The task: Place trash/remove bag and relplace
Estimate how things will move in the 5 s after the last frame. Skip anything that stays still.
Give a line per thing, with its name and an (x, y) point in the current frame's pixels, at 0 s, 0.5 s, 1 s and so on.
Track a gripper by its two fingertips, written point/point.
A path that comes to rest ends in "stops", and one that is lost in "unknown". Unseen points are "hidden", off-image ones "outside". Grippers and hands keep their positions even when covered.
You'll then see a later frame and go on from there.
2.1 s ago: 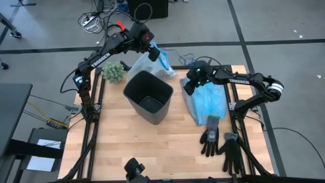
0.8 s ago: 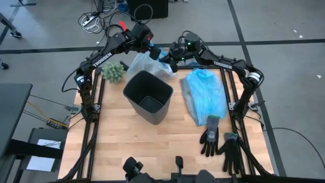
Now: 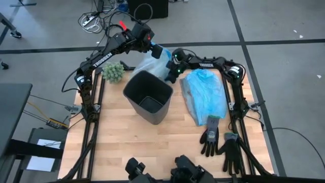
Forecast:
blue empty trash bag: (204, 97) (206, 97) (206, 97) (206, 97) (206, 97) (206, 98) (196, 94) (186, 76) (184, 68) (184, 64) (184, 60)
robot's left gripper: (152, 46)/(160, 50) (155, 48)/(163, 53) (159, 38)/(166, 46) (159, 40)/(165, 50) (154, 43)/(160, 53) (150, 42)/(155, 52) (142, 42)/(147, 51) (156, 51)/(159, 60) (173, 48)/(178, 58) (176, 54)/(181, 63) (174, 46)/(178, 53)
robot's right gripper: (164, 80)/(164, 80) (175, 90)/(175, 90) (184, 77)/(185, 76) (189, 86)/(192, 83) (190, 87)/(193, 85) (193, 88)/(193, 88) (185, 81)/(185, 81) (186, 56)/(186, 56) (192, 46)/(192, 46) (194, 48)/(194, 48) (198, 43)/(198, 43)

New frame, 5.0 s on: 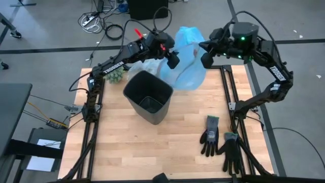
blue empty trash bag: (184, 60) (178, 55) (170, 50) (162, 48) (156, 46) (153, 48) (153, 70) (158, 83) (150, 83) (149, 85) (152, 83)
robot's left gripper: (174, 46)/(178, 53) (172, 33)/(172, 33) (157, 22)/(157, 22) (152, 25)/(152, 25) (137, 8)/(137, 8) (136, 17)/(136, 17) (132, 41)/(132, 41) (145, 33)/(145, 33) (134, 50)/(135, 50) (139, 59)/(139, 59) (168, 77)/(168, 77)
robot's right gripper: (198, 43)/(198, 43) (204, 37)/(204, 37) (206, 34)/(206, 34) (214, 28)/(214, 28) (203, 41)/(203, 41) (203, 45)/(203, 45) (203, 46)/(203, 46) (206, 54)/(206, 54) (200, 69)/(200, 69) (187, 71)/(187, 71) (185, 51)/(185, 51)

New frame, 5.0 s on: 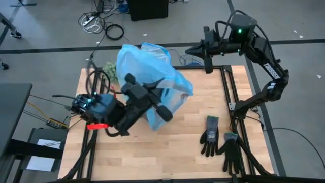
blue empty trash bag: (152, 83) (158, 80) (158, 81) (158, 82) (156, 88) (154, 94) (157, 100) (161, 104) stops
robot's left gripper: (168, 77)/(168, 77) (188, 85)/(188, 85) (169, 87)/(169, 87) (173, 98)/(173, 99) (166, 103)/(166, 104) (165, 101)/(166, 101) (165, 101)/(165, 101) (164, 104)/(165, 104) (162, 109)/(163, 109) (167, 113)/(167, 114) (164, 112)/(165, 112)
robot's right gripper: (185, 51)/(185, 51) (180, 49)/(180, 49) (180, 43)/(180, 43) (172, 51)/(172, 51) (152, 68)/(152, 68) (146, 93)/(146, 93) (151, 106)/(151, 106) (154, 111)/(154, 111) (152, 100)/(152, 100) (150, 87)/(149, 83) (143, 89)/(143, 89)

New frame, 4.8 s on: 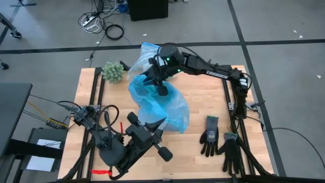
blue empty trash bag: (160, 104) (162, 105) (162, 103) (161, 102) (161, 102) (166, 104) (164, 102) (159, 96) (161, 94) stops
robot's left gripper: (168, 117)/(168, 117) (165, 109)/(166, 109) (168, 105)/(168, 106) (167, 105)/(168, 105) (167, 105)/(167, 106) (190, 124)/(191, 124) (189, 123)/(189, 123) (169, 89)/(169, 89) (167, 66)/(168, 67) (163, 59)/(173, 64) (172, 68)/(183, 77)
robot's right gripper: (143, 85)/(143, 83) (146, 97)/(146, 97) (150, 92)/(150, 92) (145, 80)/(145, 74) (156, 71)/(158, 63) (158, 73)/(160, 66) (156, 67)/(159, 60) (173, 44)/(177, 37) (195, 69)/(195, 60) (186, 77)/(185, 68) (178, 74)/(178, 65)

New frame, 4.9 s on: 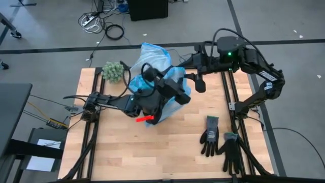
blue empty trash bag: (160, 94) (162, 90) (161, 86) (161, 86) (162, 88) (163, 89) (163, 90) stops
robot's left gripper: (172, 65)/(183, 74) (161, 71)/(174, 79) (167, 84)/(180, 96) (197, 125)/(196, 146) (201, 127)/(199, 143) (186, 117)/(185, 131) (159, 91)/(165, 103) (144, 86)/(149, 98) (129, 77)/(134, 89) (124, 80)/(129, 91) (131, 86)/(135, 96)
robot's right gripper: (178, 75)/(178, 66) (171, 67)/(172, 59) (166, 60)/(167, 53) (168, 60)/(169, 52) (179, 62)/(180, 54) (185, 66)/(186, 58) (185, 67)/(186, 59) (185, 64)/(186, 57) (181, 62)/(183, 55) (176, 63)/(178, 56) (177, 67)/(179, 60)

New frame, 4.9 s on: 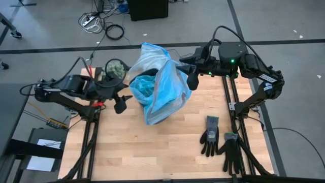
blue empty trash bag: (162, 91) (163, 94) (163, 97) (164, 99) (167, 101) (169, 102) (176, 105) (183, 108) (184, 108) (183, 108) (180, 108)
dark gray trash bin: (152, 97) (153, 97) (154, 97) (155, 97) (156, 99) (157, 100) (159, 104) (161, 108) stops
robot's left gripper: (129, 86)/(133, 96) (141, 81)/(145, 90) (146, 78)/(151, 85) (130, 73)/(135, 81) (120, 68)/(127, 75) (130, 74)/(137, 80) (131, 88)/(138, 93) (134, 99)/(141, 104) (125, 96)/(132, 101) (135, 83)/(139, 90) (140, 72)/(144, 80)
robot's right gripper: (176, 66)/(179, 60) (177, 64)/(180, 57) (177, 59)/(179, 52) (167, 75)/(170, 69) (172, 71)/(175, 63) (180, 67)/(184, 59) (188, 63)/(191, 56) (188, 66)/(189, 59) (190, 69)/(191, 62) (212, 60)/(216, 55) (225, 69)/(228, 65)

